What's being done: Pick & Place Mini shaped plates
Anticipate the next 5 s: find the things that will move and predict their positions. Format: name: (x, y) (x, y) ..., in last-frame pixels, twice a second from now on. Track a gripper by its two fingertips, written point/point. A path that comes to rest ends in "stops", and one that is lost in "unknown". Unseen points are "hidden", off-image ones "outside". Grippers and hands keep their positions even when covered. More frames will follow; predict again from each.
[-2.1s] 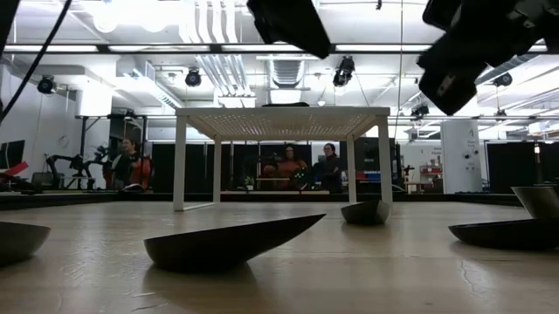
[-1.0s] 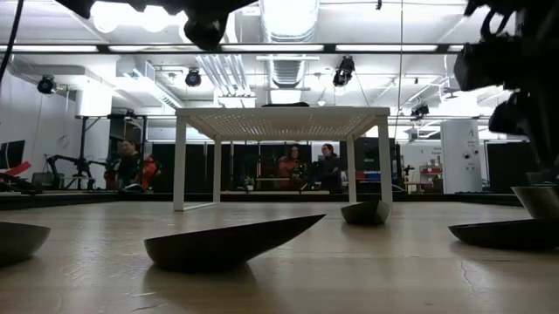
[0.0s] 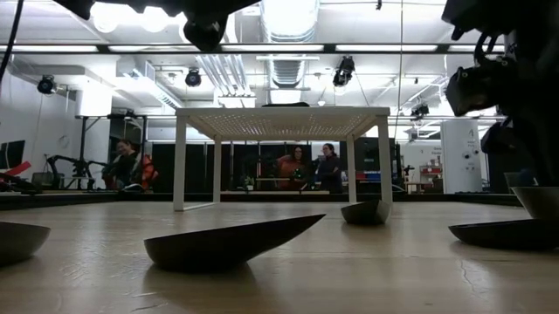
square black mini plate: (550, 203) (550, 203) (531, 170) (467, 103) (420, 71) (410, 76) (410, 76) (410, 76) (410, 76) (409, 75) (408, 70)
robot's left gripper: outside outside (259, 7)/outside outside (311, 10)/(305, 9) (360, 42)/(355, 46) (360, 60)/(355, 65) (364, 63)/(359, 67) (366, 71)/(365, 71) (371, 73)/(369, 74) (375, 69)/(372, 72)
robot's right gripper: outside/(557, 193) outside outside (469, 92)/(469, 92) (430, 90)/(430, 90) (428, 89)/(428, 90) (428, 90)/(428, 90) (427, 89)/(427, 89) (426, 86)/(426, 86) stops

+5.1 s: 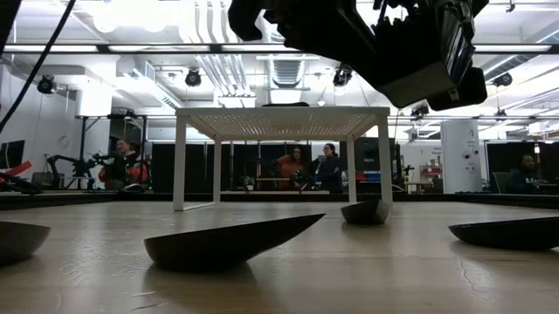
square black mini plate: (408, 69) (400, 66) (392, 65) (345, 49) (306, 40) (290, 55) (289, 88) (288, 100) (286, 105) stops
robot's left gripper: (376, 67)/(372, 70) (374, 68)/(374, 68) (363, 76)/(363, 76) (333, 73)/(333, 73) (282, 27)/(282, 27) (276, 59)/(276, 59) (279, 89)/(279, 89) (274, 96)/(274, 97) (275, 94)/(274, 97) (261, 62)/(260, 63) (188, 48)/(180, 43)
robot's right gripper: (424, 83)/(424, 83) (424, 84)/(424, 84) (395, 62)/(399, 78) (372, 40)/(375, 65) (359, 23)/(360, 46) (348, 18)/(347, 38) (348, 27)/(348, 45) (348, 27)/(348, 45) (348, 23)/(347, 41) (350, 28)/(349, 45) (352, 39)/(350, 55)

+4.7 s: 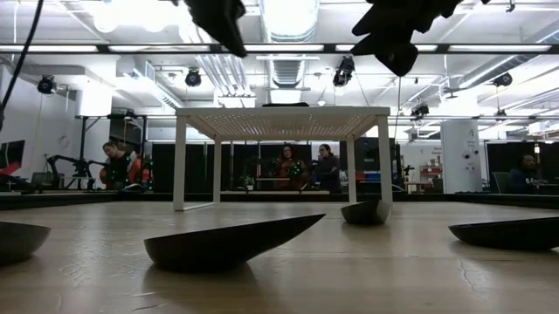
square black mini plate: hidden hidden hidden hidden hidden hidden hidden hidden (118, 104) (238, 55) (269, 63)
robot's left gripper: (241, 55)/(237, 55) (145, 36)/(131, 24) outside outside outside outside outside outside (142, 91)/(142, 91) (226, 50)/(226, 50) (249, 62)/(249, 62)
robot's right gripper: (353, 35)/(352, 51) (350, 36)/(348, 52) (346, 26)/(344, 43) (344, 24)/(343, 40) (343, 22)/(342, 38) (344, 20)/(342, 36) (343, 21)/(342, 35) (343, 21)/(342, 35) (344, 24)/(342, 34) stops

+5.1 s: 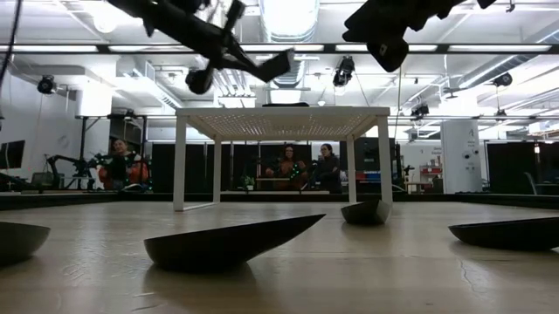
square black mini plate: (273, 66) (285, 88) (286, 97) (284, 106) stops
robot's left gripper: (255, 68)/(255, 68) (264, 86)/(264, 86) (263, 92)/(263, 92) (260, 95)/(266, 89) (261, 91)/(269, 83) (261, 63)/(266, 55) (267, 41)/(267, 40) (268, 21)/(268, 21) (242, 44)/(242, 44) (248, 30)/(248, 30) (242, 42)/(242, 42)
robot's right gripper: (345, 28)/(344, 37) (348, 38)/(347, 45) (351, 45)/(350, 53) (352, 45)/(350, 53) (352, 47)/(350, 53) (352, 46)/(350, 53) (354, 51)/(352, 57) (378, 53)/(374, 58) (404, 75)/(397, 78) (398, 146)/(391, 146) (406, 172)/(398, 171)

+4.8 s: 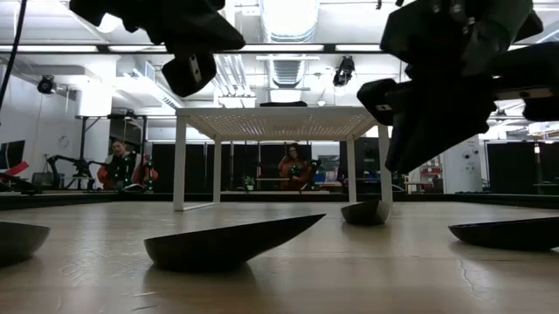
teardrop black mini plate: (366, 213) (366, 213) (366, 213) (366, 213) (366, 213) (370, 212) (373, 210) (362, 196) (347, 127) hidden hidden
robot's left gripper: (241, 43)/(241, 43) (243, 43)/(243, 43) (244, 43)/(244, 42) (245, 39)/(245, 39) (246, 38)/(246, 38) (247, 36)/(247, 36) (247, 34)/(247, 34) (247, 39)/(247, 39) (255, 38)/(251, 36) (258, 6)/outside outside
robot's right gripper: (399, 172)/(391, 170) (400, 168)/(386, 163) (408, 204)/(385, 192) (398, 211)/(383, 203) (392, 213)/(379, 205) (392, 219)/(385, 215) (386, 221)/(383, 219) (376, 209)/(376, 209) (365, 143)/(364, 143) outside outside

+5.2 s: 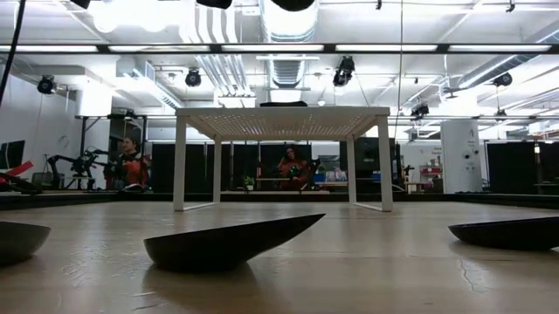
teardrop black mini plate: hidden hidden hidden hidden hidden (235, 13) (214, 26) (216, 44) (217, 61) (222, 79) (226, 89)
robot's left gripper: outside outside outside outside outside (218, 20)/(218, 20) (210, 35)/(210, 35) (207, 50)/(207, 50) (207, 57)/(207, 57) (211, 80)/(211, 80) (218, 93)/(218, 93)

